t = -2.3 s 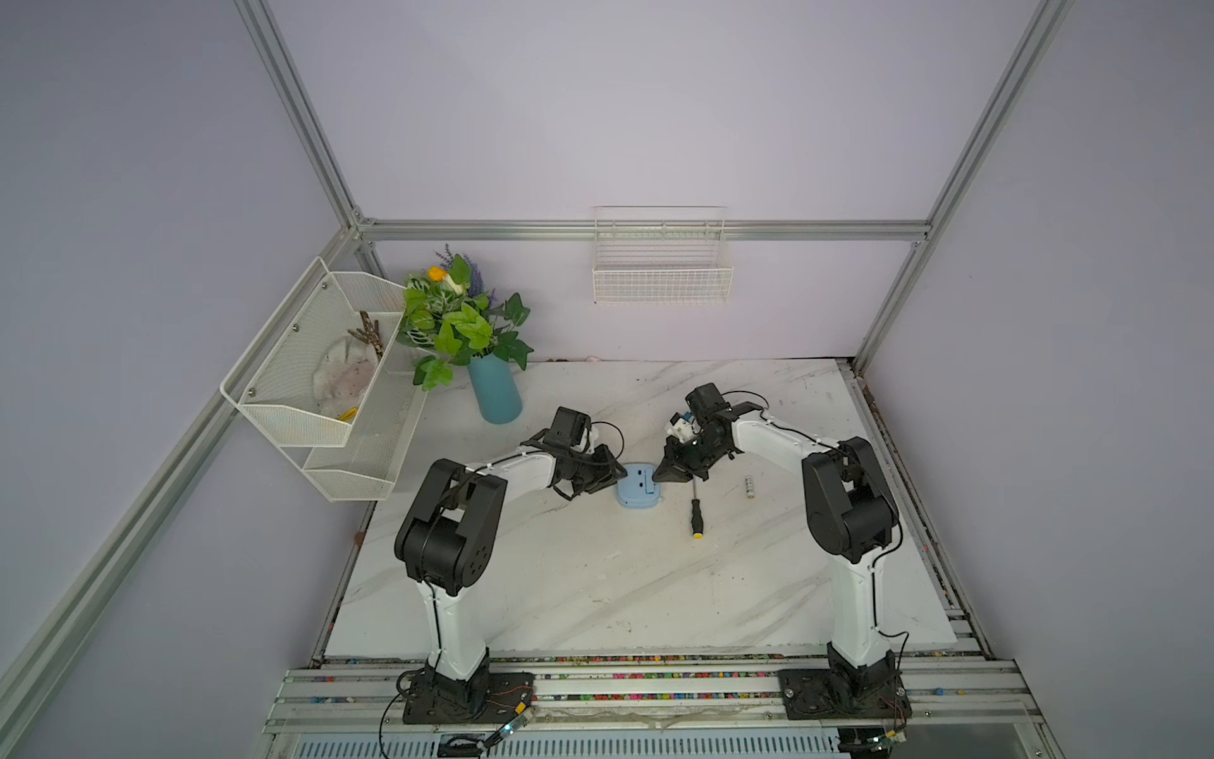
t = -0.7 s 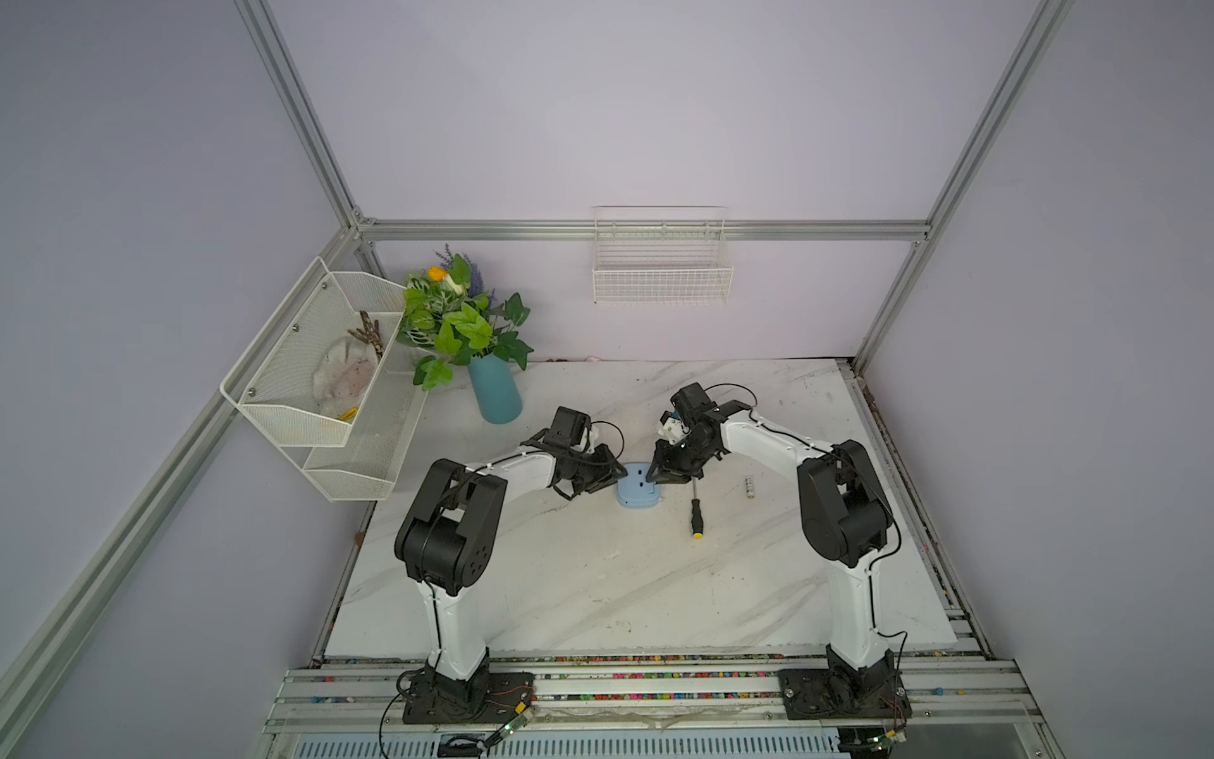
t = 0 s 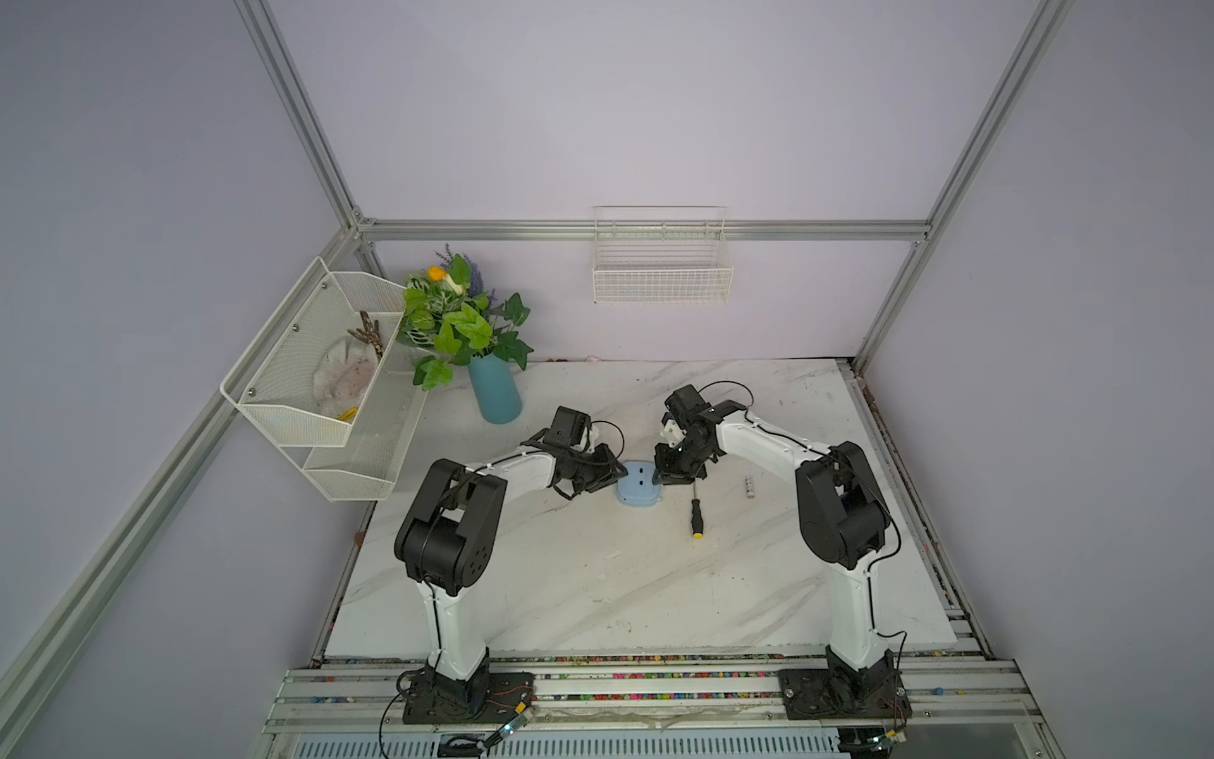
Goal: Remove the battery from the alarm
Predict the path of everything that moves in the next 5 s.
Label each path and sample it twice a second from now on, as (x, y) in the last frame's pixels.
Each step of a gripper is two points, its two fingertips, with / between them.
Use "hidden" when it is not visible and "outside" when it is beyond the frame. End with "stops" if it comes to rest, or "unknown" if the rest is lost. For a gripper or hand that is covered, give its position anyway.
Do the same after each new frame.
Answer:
robot's left gripper: (617, 479)/(627, 472) (617, 479)/(627, 472) (601, 481)/(630, 466) (597, 486)/(641, 482) (612, 484)/(656, 484) (619, 483)/(663, 485) (618, 483)/(661, 486) (621, 481)/(660, 487) (617, 455)/(652, 470) (594, 462)/(625, 479) (601, 465)/(629, 481)
robot's right gripper: (655, 481)/(664, 482) (657, 480)/(666, 481) (678, 442)/(693, 445) (703, 449)/(721, 453) (713, 452)/(732, 456) (717, 455)/(735, 460) (716, 453)/(734, 458) (716, 457)/(733, 461) (710, 452)/(726, 450) (664, 494)/(677, 470) (648, 489)/(660, 457)

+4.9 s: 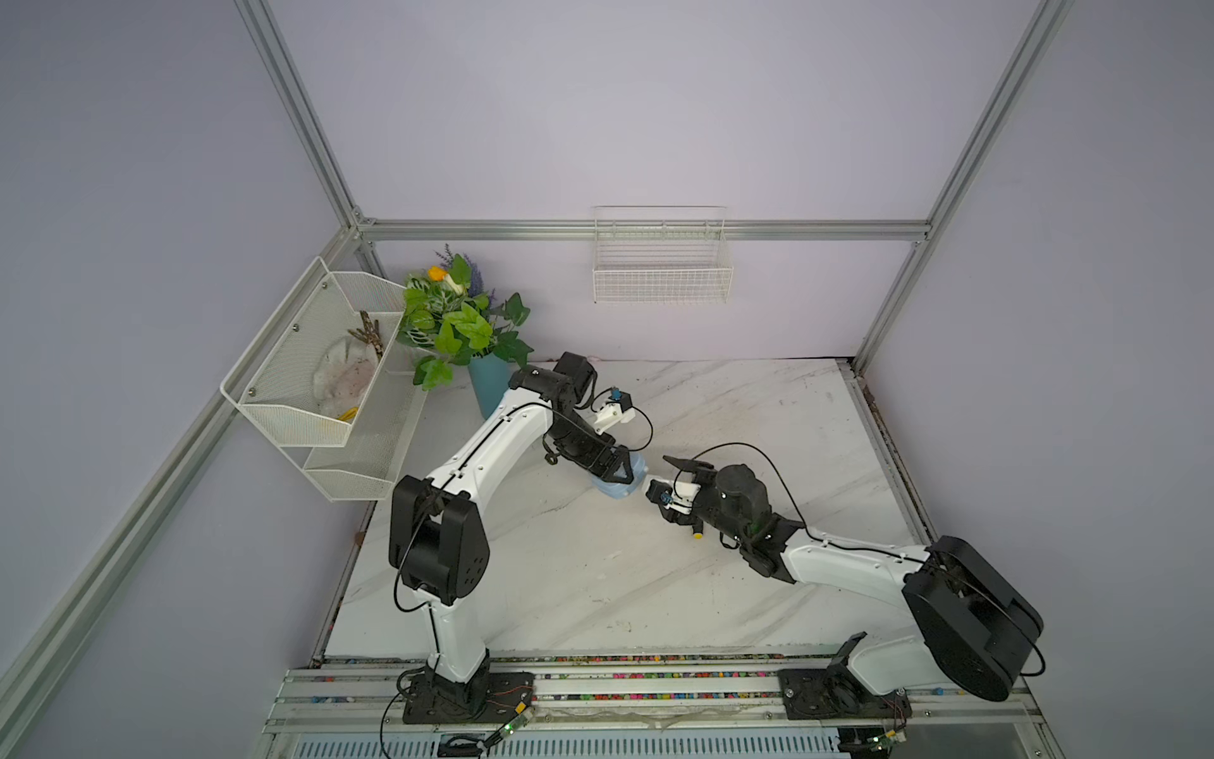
light blue alarm clock: (622, 476) (621, 477) (621, 478) (616, 479) (615, 483) (627, 494) (637, 505) (636, 529) (628, 525) stops
robot's left gripper: (600, 465)/(628, 480) (602, 467)/(630, 482) (603, 468)/(630, 483) (599, 468)/(628, 483) (599, 469)/(630, 486) (602, 461)/(634, 478) (571, 438)/(609, 448) (557, 444)/(598, 451) stops
robot's right gripper: (652, 490)/(665, 459) (634, 490)/(643, 458) (629, 483)/(635, 455) (630, 481)/(631, 465) (631, 488)/(633, 470) (644, 509)/(647, 488) (654, 506)/(658, 485) (653, 539)/(656, 524) (639, 532)/(645, 524) (641, 524)/(648, 519) (644, 522)/(652, 519)

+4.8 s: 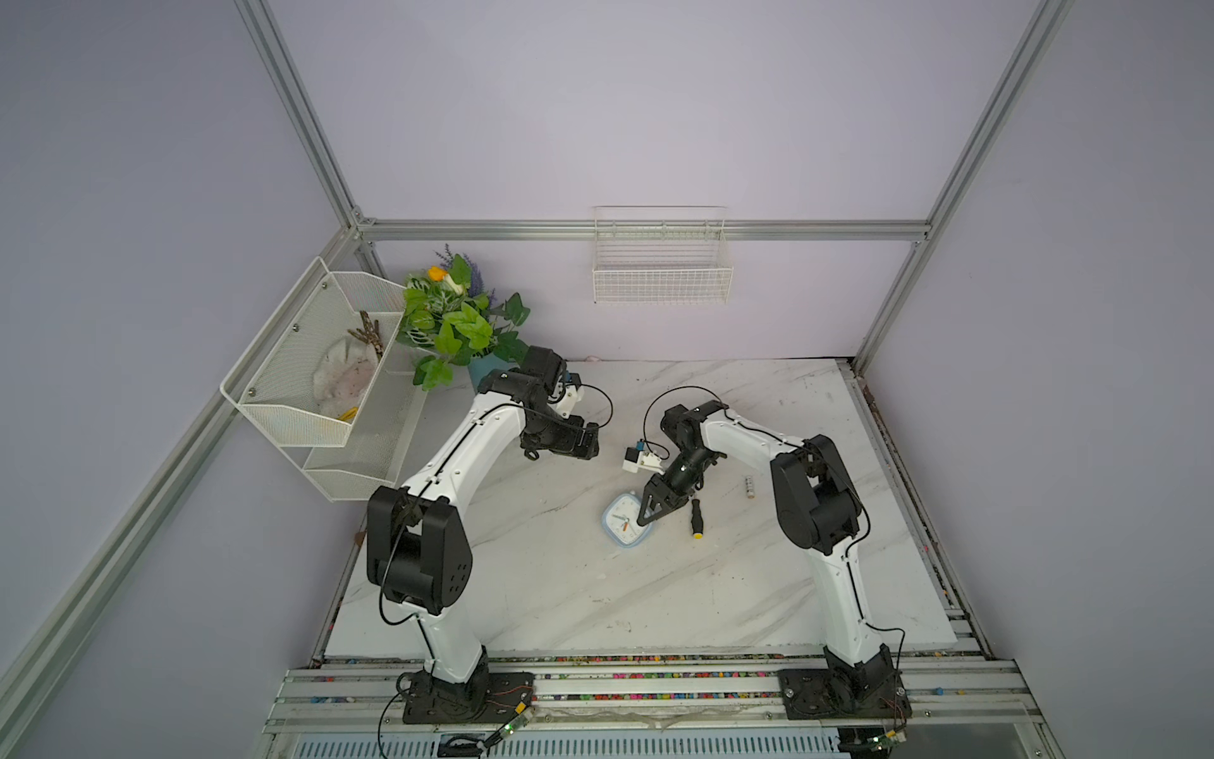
robot's left gripper: (554, 445)/(596, 452) (554, 446)/(596, 453) (554, 446)/(596, 453) (473, 433)/(525, 429) (443, 462)/(491, 447) (427, 465)/(475, 444) (437, 482)/(484, 468) (450, 485)/(497, 475) stops
robot's right gripper: (643, 523)/(650, 520) (647, 521)/(658, 516) (650, 514)/(668, 505) (709, 448)/(748, 430) (769, 445)/(817, 447) (777, 460)/(825, 466) stops

